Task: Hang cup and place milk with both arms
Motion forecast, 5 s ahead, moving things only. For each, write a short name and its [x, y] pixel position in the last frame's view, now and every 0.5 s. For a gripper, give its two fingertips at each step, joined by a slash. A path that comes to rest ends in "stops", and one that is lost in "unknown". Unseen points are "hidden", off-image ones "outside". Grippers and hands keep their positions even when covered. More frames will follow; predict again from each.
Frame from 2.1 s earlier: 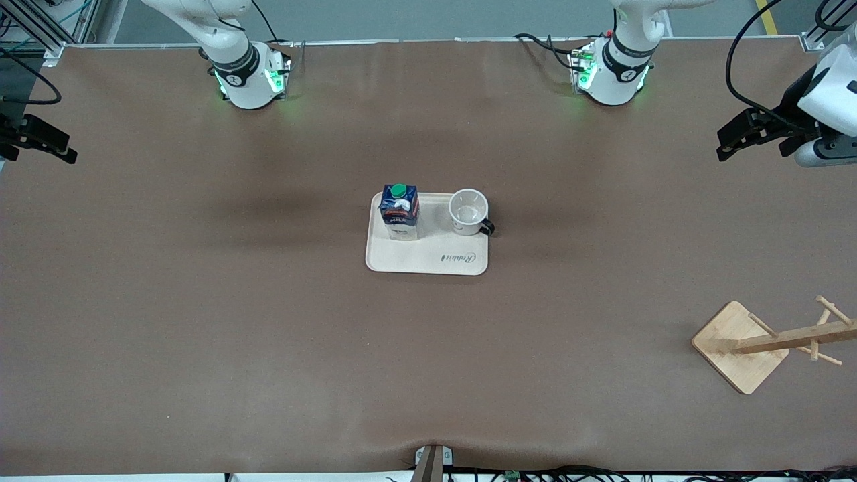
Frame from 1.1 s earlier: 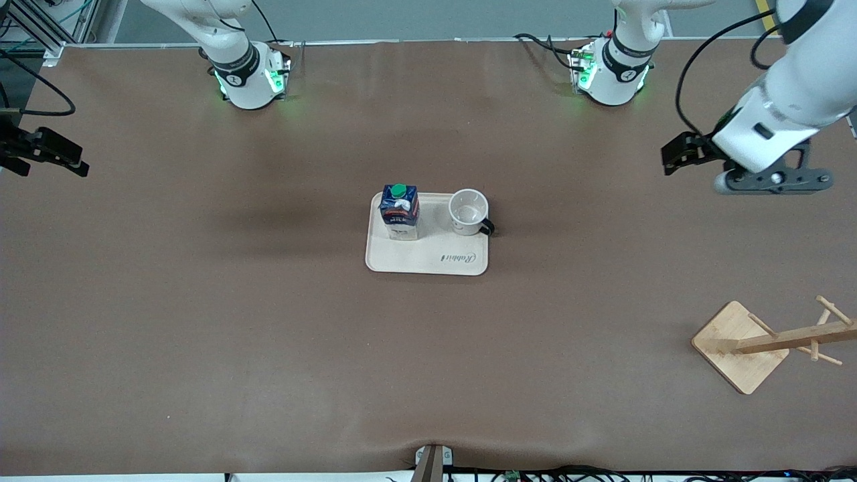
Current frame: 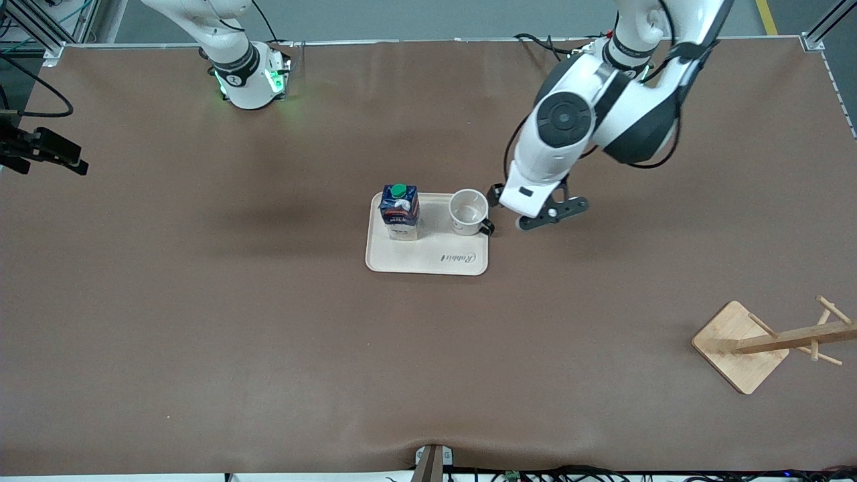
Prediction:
white smiley mug: [470, 213] [470, 213] [470, 216] [472, 221] [485, 232] [560, 229] [644, 232] [720, 239] [763, 252] [783, 262] [799, 270]
blue and white milk carton: [399, 212] [399, 212] [399, 212] [399, 212] [399, 212] [399, 212] [399, 212] [399, 212] [399, 212] [398, 211] [369, 211]
robot's left gripper: [501, 202]/[541, 189] [469, 203]/[498, 182] [472, 208]/[492, 191] [480, 211]/[482, 209] [498, 220]/[500, 218] [585, 222]/[588, 221] [672, 231]/[675, 231] [750, 242]/[754, 243] [796, 259]/[799, 261] [816, 270]/[820, 272] [833, 280]/[837, 282]
robot's right gripper: [30, 169]/[84, 170] [32, 173]/[85, 174] [44, 184]/[94, 186] [72, 193]/[117, 194] [117, 197]/[152, 203] [195, 189]/[234, 197] [271, 202]/[311, 202] [358, 198]/[397, 197] [374, 196]/[411, 197] [382, 203]/[410, 205] [347, 197]/[370, 201]

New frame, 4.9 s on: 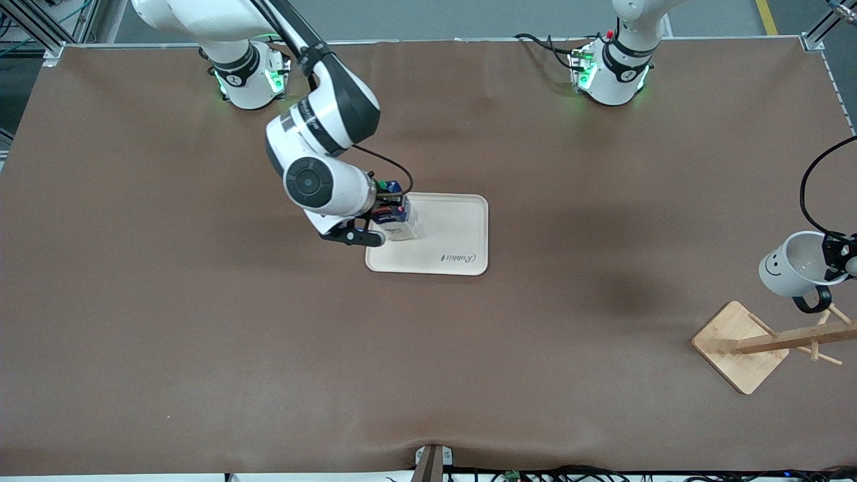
white smiley mug: [797, 268] [806, 276] [799, 317] [804, 306] [800, 318] [799, 320] [801, 314] [804, 308] [801, 317] [801, 316] [805, 308]
blue and white milk carton: [392, 210] [311, 213] [210, 221] [183, 229] stops
robot's left gripper: [829, 276]/[833, 278] [839, 285]/[843, 286] [832, 283]/[854, 292] [809, 265]/outside [778, 228]/[831, 229] [754, 206]/[810, 208] [747, 206]/[802, 208] [737, 204]/[793, 208] [727, 195]/[787, 200] [721, 173]/[783, 176] [717, 151]/[777, 154]
robot's right gripper: [367, 197]/[394, 201] [279, 202]/[299, 204] [174, 213]/[195, 216] [146, 222]/[166, 223] [140, 221]/[159, 223] [145, 218]/[163, 221] [140, 218]/[174, 218] [84, 219]/[126, 206] [37, 193]/[91, 193] [35, 176]/[89, 176] [60, 158]/[108, 159]

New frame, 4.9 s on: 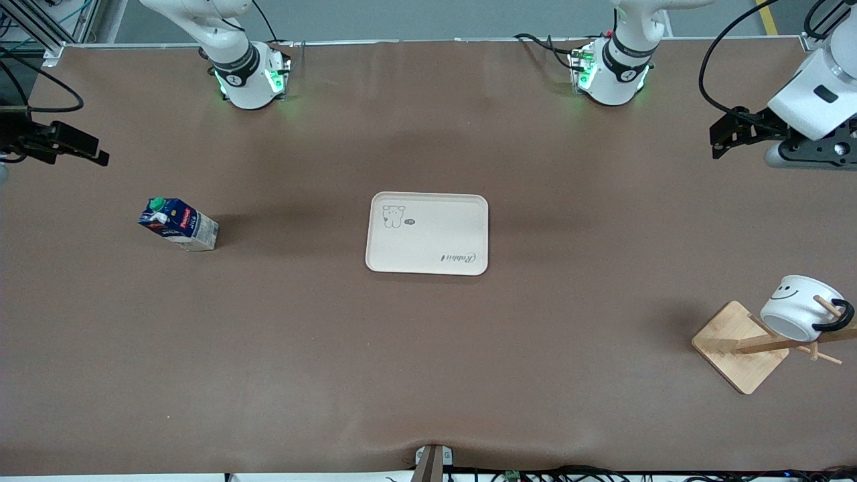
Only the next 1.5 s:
robot's left gripper: [716, 154]/[777, 157] [718, 147]/[777, 150] [728, 142]/[787, 144] [738, 140]/[799, 142]

